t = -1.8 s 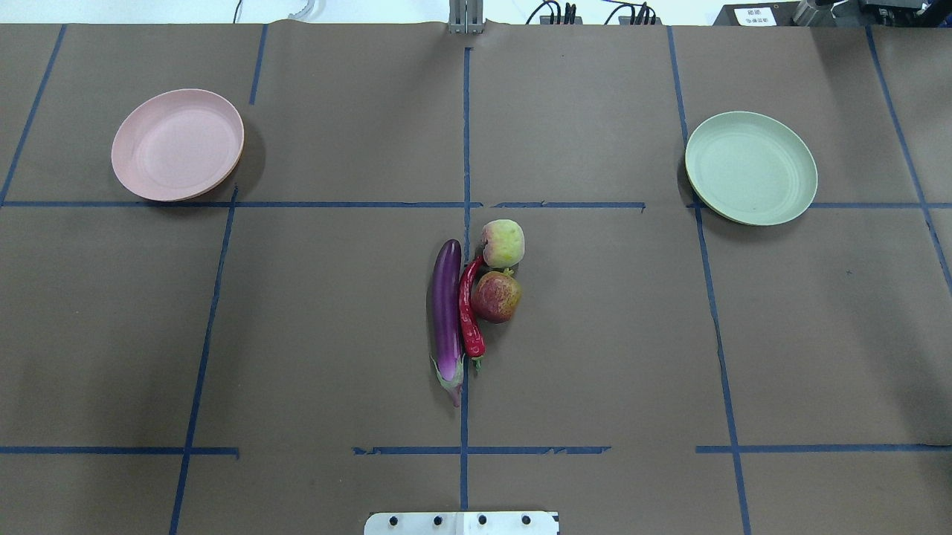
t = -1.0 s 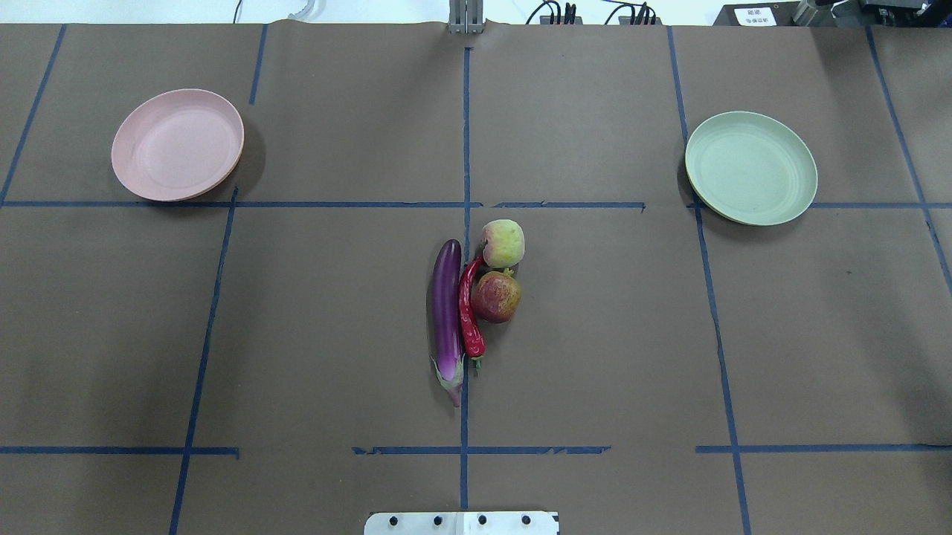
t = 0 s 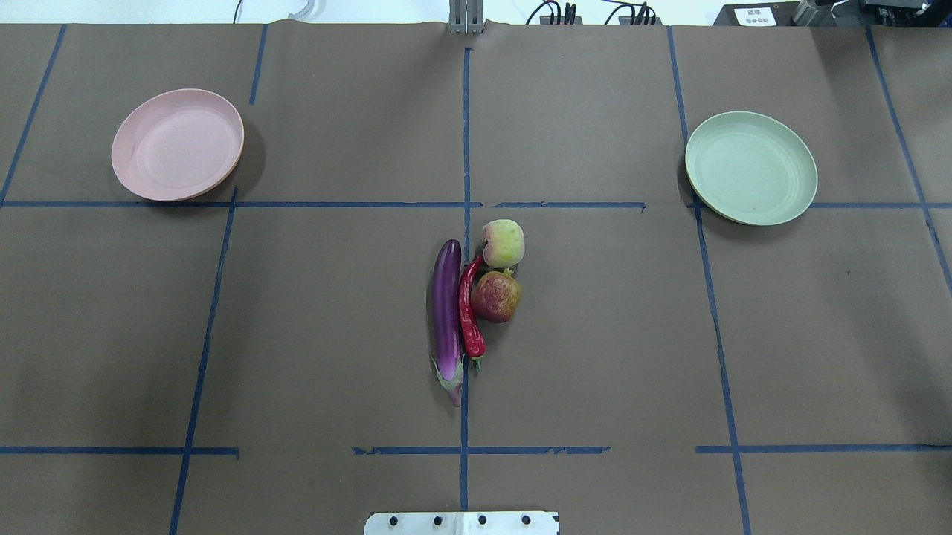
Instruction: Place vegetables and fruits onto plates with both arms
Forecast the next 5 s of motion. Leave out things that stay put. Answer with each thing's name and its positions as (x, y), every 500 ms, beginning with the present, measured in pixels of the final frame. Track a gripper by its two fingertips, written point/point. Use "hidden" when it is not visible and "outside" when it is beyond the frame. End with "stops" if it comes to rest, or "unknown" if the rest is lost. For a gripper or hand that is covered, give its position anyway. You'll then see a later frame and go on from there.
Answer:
robot's right gripper: outside outside outside outside (856, 230)/(912, 232) (695, 221)/(750, 235) (553, 251)/(606, 276) (496, 254)/(543, 284) (478, 268)/(525, 298) (472, 279)/(517, 307) (496, 283)/(532, 306)

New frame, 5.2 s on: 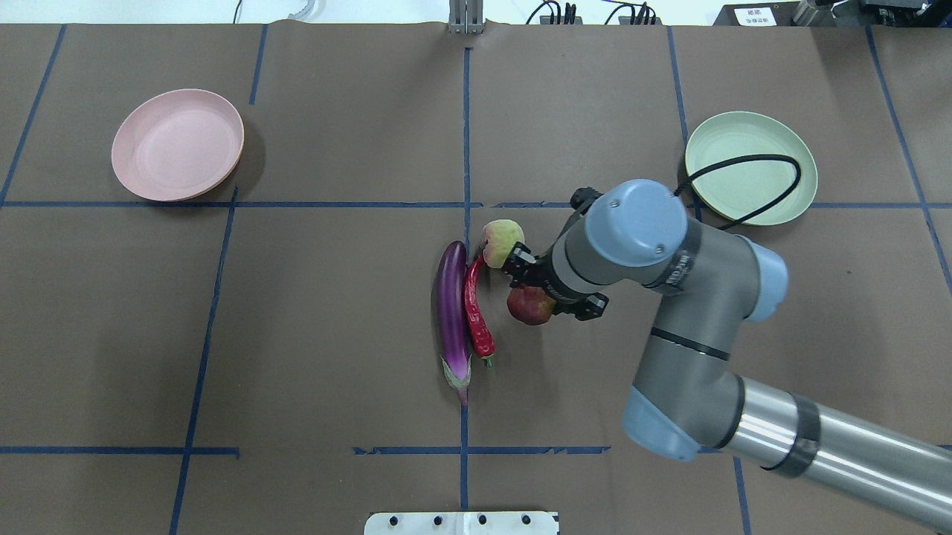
purple eggplant: (454, 318) (454, 318) (454, 318) (454, 318) (453, 315) (452, 312) (436, 289) (370, 202) (262, 128) (187, 98) (162, 96)
red pomegranate: (533, 300) (676, 254) (780, 207) (811, 186) (803, 184) (785, 187) (772, 190) (772, 190) hidden (772, 190) (772, 190)
robot's left gripper: outside (89, 211)/(139, 212) (244, 242)/(296, 241) (365, 301)/(420, 302) (416, 336)/(471, 342) (431, 343)/(478, 348) (435, 323)/(454, 324) (375, 237)/(395, 236) (258, 154)/(275, 152) (163, 116)/(181, 116) (148, 118)/(176, 119)
robot's right gripper: (533, 283)/(571, 307) (651, 248)/(692, 264) (760, 198)/(804, 204) (795, 179)/(839, 181) (784, 172)/(842, 175) (773, 162)/(830, 165) (761, 157)/(817, 161) (691, 160)/(745, 172) (556, 201)/(607, 227) (497, 222)/(547, 252) (481, 218)/(528, 247)

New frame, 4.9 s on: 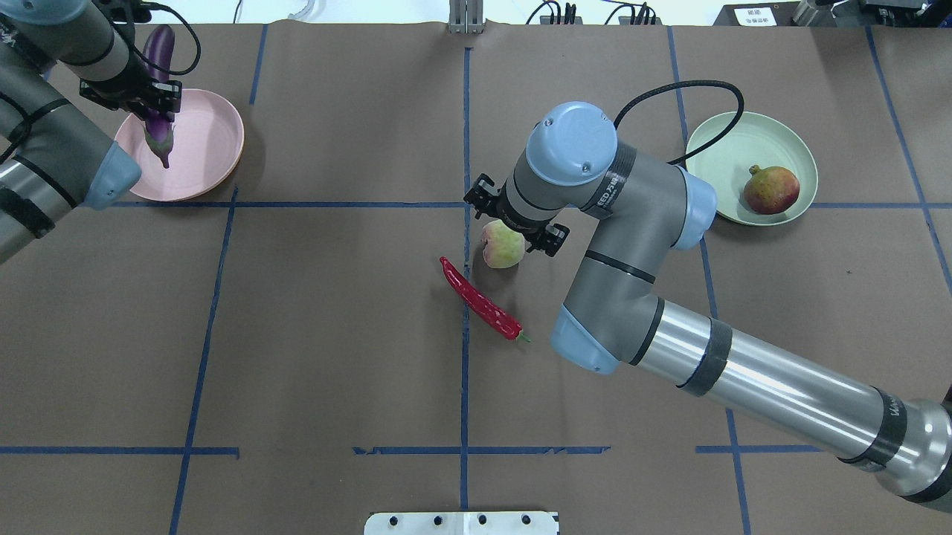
purple eggplant: (159, 94) (178, 113) stops
red chili pepper: (483, 303) (483, 303) (483, 303) (483, 303) (483, 303) (483, 303) (482, 298) (480, 293) (476, 286) (365, 181) (231, 100)
pale green peach: (503, 244) (503, 244) (503, 244) (522, 232) (680, 156) (739, 136) (759, 145) (779, 153) (799, 162) stops
robot's left gripper: (150, 118)/(174, 119) (137, 116)/(192, 119) (159, 119)/(213, 120) (274, 187)/(326, 171) (390, 268)/(439, 236) (451, 318)/(497, 282) (468, 336)/(514, 303) (483, 332)/(524, 302) (489, 303)/(501, 293) (366, 203)/(380, 195) (224, 124)/(239, 124)
robot's right gripper: (481, 217)/(528, 247) (482, 229)/(528, 257) (481, 234)/(520, 258) (531, 207)/(570, 228) (660, 147)/(703, 159) (727, 130)/(771, 136) (730, 130)/(783, 136) (726, 127)/(781, 134) (720, 126)/(775, 134) (715, 122)/(770, 133) (730, 138)/(786, 150)

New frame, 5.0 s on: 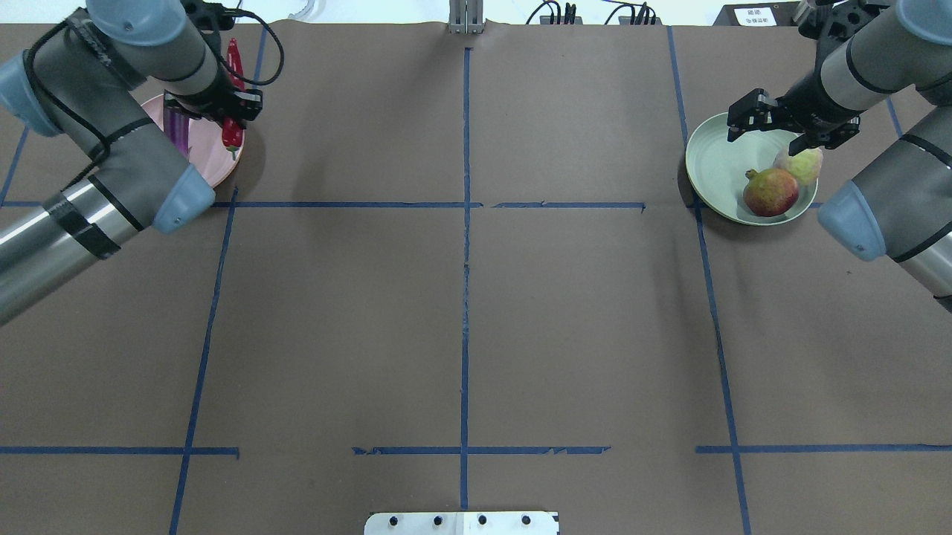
red chili pepper: (234, 100) (204, 108) (201, 124) stops
robot's left gripper: (234, 128)/(249, 128) (184, 121)/(201, 124) (153, 117)/(204, 124) (85, 139)/(138, 149) outside/(0, 142) outside outside outside outside outside outside
robot's right gripper: (730, 137)/(786, 149) (731, 143)/(787, 158) (748, 159)/(805, 174) (842, 173)/(901, 185) (949, 210)/outside outside outside outside outside stops

